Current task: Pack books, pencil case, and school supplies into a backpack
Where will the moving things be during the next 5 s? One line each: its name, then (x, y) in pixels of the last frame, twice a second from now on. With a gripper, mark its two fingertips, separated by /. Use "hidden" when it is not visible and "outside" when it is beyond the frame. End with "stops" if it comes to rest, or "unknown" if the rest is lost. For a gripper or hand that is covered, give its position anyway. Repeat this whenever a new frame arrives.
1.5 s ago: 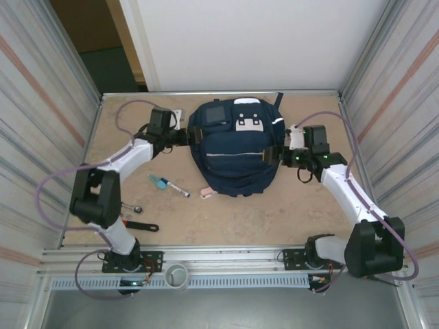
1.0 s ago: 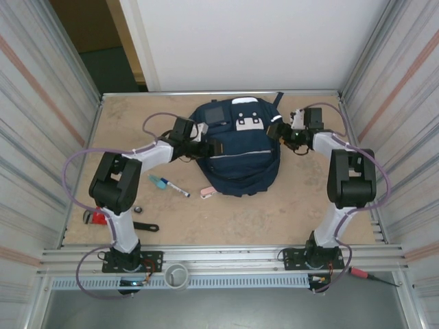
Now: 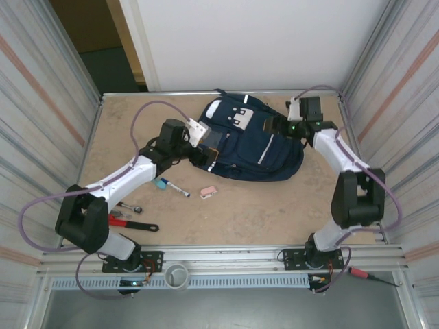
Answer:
navy blue backpack: (248, 139) (245, 137) (243, 135) (237, 133) (233, 133) (233, 134) stops
left gripper: (217, 154)/(213, 160) (221, 157)/(218, 162) (225, 159)/(222, 164) (226, 158)/(223, 163) (224, 157)/(220, 161) (220, 156)/(216, 160) (216, 155)/(212, 159) (215, 154)/(211, 159) (216, 156)/(212, 160) (216, 156)/(212, 161) (223, 159)/(219, 165)
right gripper: (265, 122)/(265, 130) (265, 121)/(265, 129) (265, 121)/(265, 129) (263, 118)/(263, 125) (256, 121)/(256, 128) (243, 136)/(242, 142) (230, 151)/(229, 156) (225, 157)/(224, 162) (236, 162)/(235, 168) (246, 160)/(246, 168) (247, 162)/(247, 169)

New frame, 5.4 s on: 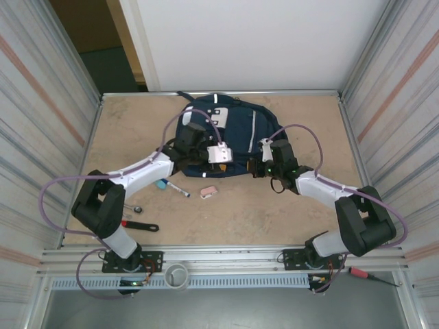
navy blue backpack: (229, 136) (228, 136) (225, 136) (220, 135) (217, 136) (216, 136) (214, 136) stops
left gripper: (228, 161)/(225, 168) (231, 161)/(228, 167) (225, 159)/(222, 164) (225, 159)/(222, 165) (237, 162)/(234, 168) (236, 158)/(234, 170) (236, 154)/(234, 172) (237, 162)/(233, 172) (231, 165)/(227, 169) (227, 162)/(223, 167) (227, 161)/(223, 166)
right gripper: (248, 162)/(248, 170) (248, 162)/(248, 170) (255, 160)/(256, 168) (249, 160)/(250, 169) (244, 160)/(244, 169) (244, 159)/(245, 168) (245, 158)/(246, 166) (245, 161)/(246, 169) (244, 163)/(245, 171) (238, 165)/(240, 173) (233, 164)/(236, 171)

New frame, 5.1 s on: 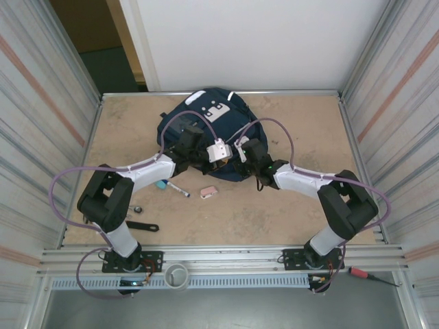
navy blue backpack: (212, 133) (211, 133) (212, 134) (215, 136) (217, 137) (221, 139) (226, 141) (229, 141) stops
left gripper: (227, 161)/(223, 166) (224, 158)/(219, 162) (220, 158)/(217, 163) (220, 158)/(217, 163) (220, 158)/(216, 163) (229, 158)/(226, 164) (246, 157)/(243, 164) (234, 149)/(231, 155) (232, 147)/(228, 153) (235, 150)/(231, 155) (226, 152)/(222, 159)
right gripper: (233, 163)/(236, 170) (243, 158)/(245, 166) (244, 158)/(245, 166) (246, 158)/(247, 166) (249, 158)/(250, 166) (252, 157)/(252, 165) (255, 154)/(256, 163) (258, 152)/(258, 161) (256, 151)/(256, 160) (250, 151)/(251, 160) (252, 150)/(252, 158)

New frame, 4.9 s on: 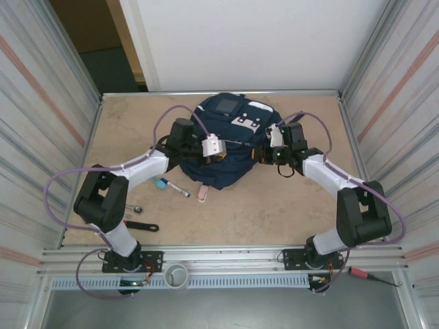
left gripper: (226, 153)/(222, 158) (226, 151)/(223, 164) (235, 157)/(231, 162) (221, 157)/(217, 162) (220, 157)/(216, 162) (228, 159)/(224, 164) (235, 161)/(232, 167) (228, 160)/(224, 167) (217, 160)/(213, 167) (212, 158)/(208, 166) (216, 156)/(212, 164)
right gripper: (252, 150)/(252, 158) (250, 151)/(250, 159) (251, 152)/(251, 160) (261, 147)/(259, 156) (271, 130)/(269, 138) (264, 141)/(263, 148) (258, 151)/(256, 159) stops

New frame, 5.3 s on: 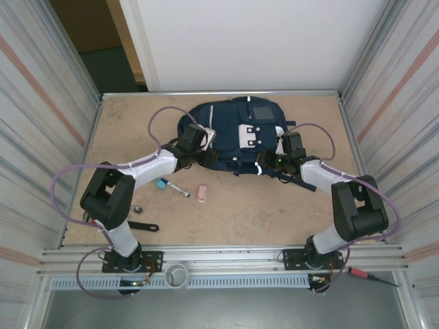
navy blue backpack: (234, 136) (234, 136) (234, 136) (234, 136) (234, 136) (234, 137) (233, 137) (233, 138) (234, 138) (237, 139) (247, 142)
left gripper: (218, 155)/(215, 162) (215, 154)/(213, 161) (213, 155)/(211, 162) (207, 153)/(205, 160) (206, 156)/(204, 162) (206, 157)/(203, 163) (206, 157)/(203, 163) (209, 159)/(206, 165) (211, 160)/(208, 166) (209, 159)/(206, 165) (220, 160)/(216, 166)
right gripper: (259, 154)/(258, 161) (259, 154)/(258, 161) (259, 154)/(258, 161) (262, 154)/(260, 161) (263, 154)/(261, 162) (264, 154)/(262, 162) (265, 154)/(263, 162) (240, 143)/(238, 152) (232, 141)/(230, 148) (240, 144)/(239, 151) (257, 144)/(256, 152)

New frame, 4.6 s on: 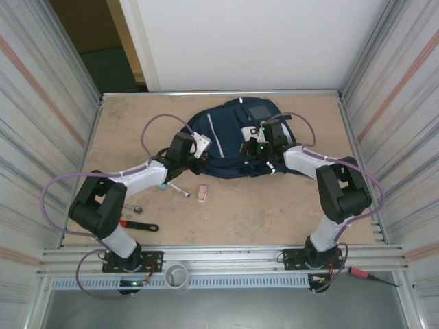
navy blue backpack: (238, 139) (249, 143) (255, 145) (257, 146) (259, 149) (262, 153) (263, 154) (260, 152) (253, 156) stops
left gripper: (209, 158)/(205, 164) (223, 161)/(219, 166) (232, 165)/(227, 171) (232, 166)/(227, 173) (231, 168)/(226, 174) (230, 170)/(225, 175) (229, 171)/(224, 176) (223, 167)/(219, 172) (223, 171)/(218, 178) (223, 172)/(218, 178) (222, 169)/(217, 174)
right gripper: (242, 145)/(241, 152) (261, 144)/(260, 152) (260, 153)/(258, 162) (264, 157)/(262, 164) (271, 164)/(269, 171) (278, 172)/(276, 180) (277, 179)/(274, 187) (286, 175)/(284, 182) (268, 160)/(268, 169) (234, 173)/(238, 181) (239, 169)/(242, 175)

